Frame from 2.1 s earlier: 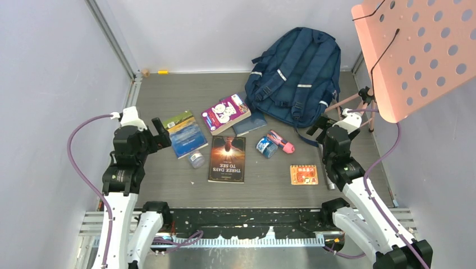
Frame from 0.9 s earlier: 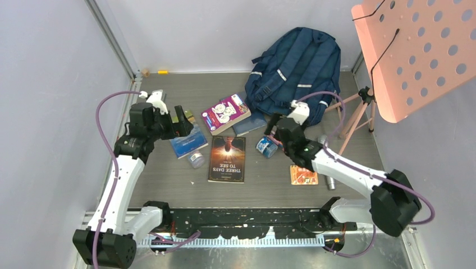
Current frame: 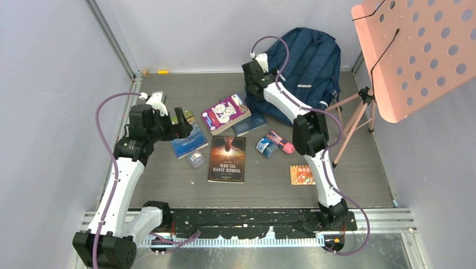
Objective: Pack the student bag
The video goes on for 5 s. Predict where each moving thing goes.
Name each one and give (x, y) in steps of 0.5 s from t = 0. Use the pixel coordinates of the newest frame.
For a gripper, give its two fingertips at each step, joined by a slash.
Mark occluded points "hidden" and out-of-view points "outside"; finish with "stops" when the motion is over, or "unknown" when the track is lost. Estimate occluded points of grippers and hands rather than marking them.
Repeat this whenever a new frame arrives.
navy blue backpack: (295, 77) (295, 77) (295, 77) (295, 78) (295, 78) (288, 79) (265, 84) (243, 97) (230, 110) stops
pink pen tube: (281, 142) (281, 142) (281, 142) (281, 142) (281, 142) (281, 142) (280, 144) (284, 147) (290, 149) stops
robot's left gripper: (171, 129)/(191, 127) (172, 130)/(192, 128) (173, 130)/(193, 127) (173, 131)/(193, 128) (174, 131)/(193, 128) (173, 131)/(193, 128) (173, 130)/(192, 127) (170, 126)/(188, 118) (176, 127)/(189, 115) (178, 118)/(189, 105) (187, 110)/(196, 98)
robot's right gripper: (254, 87)/(272, 86) (251, 84)/(269, 85) (248, 58)/(267, 62) (250, 78)/(268, 80) (257, 77)/(257, 77) (257, 68)/(257, 68) (246, 55)/(246, 55) (216, 86)/(216, 86) (209, 127)/(220, 116) (233, 131)/(249, 120) (243, 141)/(258, 130)

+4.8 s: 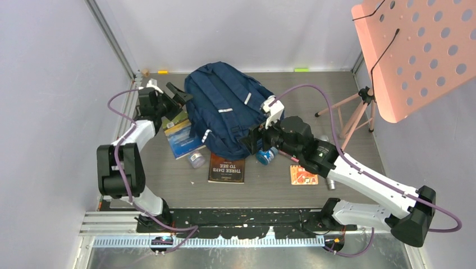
navy blue backpack: (227, 111) (227, 111) (228, 106) (225, 80) (215, 76) (194, 61) (187, 70) (203, 99) (221, 125) (220, 131) (220, 132)
robot's left gripper: (182, 109)/(192, 97) (193, 108)/(198, 102) (199, 91)/(200, 91) (211, 52)/(212, 52) (196, 51)/(196, 51) (182, 35)/(182, 35) (179, 52)/(179, 52) (215, 79)/(215, 79) (231, 138)/(235, 145) (222, 139)/(238, 152) (181, 141)/(201, 137)
robot's right gripper: (240, 139)/(256, 129) (244, 142)/(260, 132) (248, 145)/(265, 137) (254, 142)/(271, 136) (261, 140)/(279, 135) (262, 141)/(280, 136) (260, 142)/(278, 137) (264, 140)/(282, 139) (285, 135)/(303, 140) (283, 137)/(302, 141) (268, 134)/(287, 136)

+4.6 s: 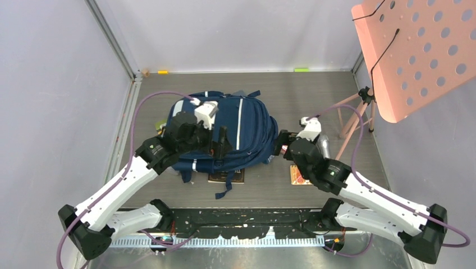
navy blue backpack: (220, 132) (220, 132) (220, 132) (220, 132) (221, 131) (225, 122) (224, 114) (219, 116) (219, 124) stops
blue and green book: (178, 137) (178, 137) (178, 137) (178, 137) (178, 137) (178, 137) (174, 132) (169, 127) stops
robot's left gripper: (212, 138)/(232, 146) (169, 145)/(190, 140) (165, 169)/(184, 159) (177, 176)/(190, 165) (186, 168)/(189, 166) (186, 135)/(186, 135) (186, 86)/(186, 86) (186, 79)/(199, 78) (169, 97)/(189, 92) (184, 151)/(199, 142) (192, 148)/(203, 140)
robot's right gripper: (274, 141)/(295, 143) (271, 128)/(290, 131) (262, 123)/(279, 126) (260, 122)/(276, 125) (264, 124)/(267, 124) (270, 108)/(270, 108) (242, 127)/(242, 127) (212, 146)/(226, 141) (242, 114)/(262, 112) (248, 120)/(265, 120) (244, 130)/(255, 131)

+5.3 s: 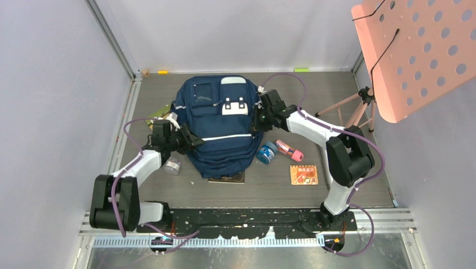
blue and green book: (168, 126) (165, 122) (162, 118) stops
robot's left gripper: (199, 146)/(204, 142) (196, 115)/(197, 115) (185, 112)/(188, 111) (175, 105)/(191, 102) (207, 133)/(221, 144) (213, 137)/(225, 150) (208, 135)/(222, 149) (216, 144)/(219, 147) (221, 146)/(221, 146) stops
robot's right gripper: (249, 131)/(250, 131) (245, 123)/(245, 123) (222, 128)/(229, 127) (238, 124)/(253, 121) (251, 132)/(263, 126) (249, 135)/(258, 128) (247, 133)/(255, 126) (252, 129)/(252, 129) (253, 132)/(253, 132) (248, 144)/(248, 144) (242, 153)/(242, 153)

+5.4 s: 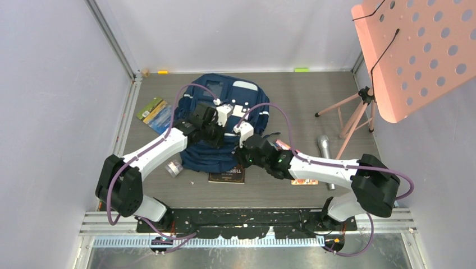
Three Days to See book: (227, 159) (227, 159) (229, 159) (234, 160) stops
robot's left gripper: (224, 144)/(224, 144) (225, 141)/(225, 141) (232, 133)/(232, 133) (239, 124)/(246, 126) (198, 119)/(211, 118) (200, 126)/(206, 125) (206, 127)/(206, 127) (204, 124)/(204, 124) (203, 120)/(203, 120) (202, 118)/(202, 118) (184, 123)/(202, 121)
robot's right gripper: (234, 157)/(234, 157) (217, 157)/(217, 157) (218, 151)/(218, 151) (229, 148)/(229, 148) (235, 147)/(236, 147) (236, 148)/(236, 148) (234, 149)/(234, 149) (218, 153)/(219, 153) (214, 148)/(214, 148) (210, 146)/(212, 145) (216, 136)/(228, 134)

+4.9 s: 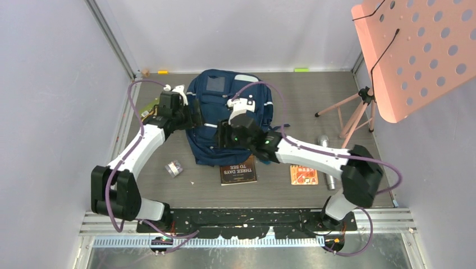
robot's left gripper: (187, 124)/(204, 121) (197, 135)/(216, 137) (206, 150)/(220, 151) (208, 148)/(221, 149) (207, 148)/(220, 150) (207, 140)/(218, 141) (209, 143)/(216, 144) (209, 148)/(215, 148) (209, 146)/(209, 146) (195, 132)/(195, 132) (189, 123)/(189, 123)
robot's right gripper: (214, 138)/(225, 135) (246, 139)/(261, 138) (244, 134)/(257, 136) (245, 131)/(254, 134) (246, 131)/(246, 132) (247, 118)/(248, 118) (248, 119)/(249, 119) (248, 119)/(249, 119) (251, 117)/(251, 117) stops

